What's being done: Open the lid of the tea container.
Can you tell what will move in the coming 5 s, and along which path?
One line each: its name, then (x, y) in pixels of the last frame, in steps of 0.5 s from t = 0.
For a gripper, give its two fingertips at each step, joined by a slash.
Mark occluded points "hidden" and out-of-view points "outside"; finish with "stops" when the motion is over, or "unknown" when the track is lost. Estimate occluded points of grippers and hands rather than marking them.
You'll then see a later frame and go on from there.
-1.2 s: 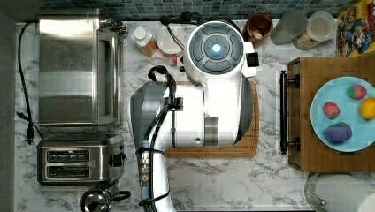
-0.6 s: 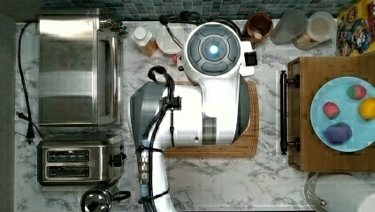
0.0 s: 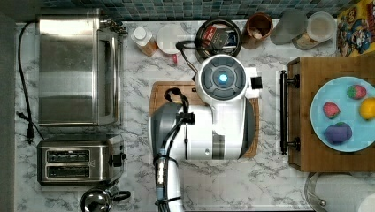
gripper: (222, 96)/(215, 89) (245, 116)/(227, 97) (254, 128)/(237, 108) (252, 126)/(236, 106) (255, 128)/(240, 108) (256, 126)/(242, 105) (252, 126)/(237, 106) (250, 127)/(236, 108) (249, 129)/(234, 110) (243, 126)/(232, 112) (244, 121)/(237, 111)

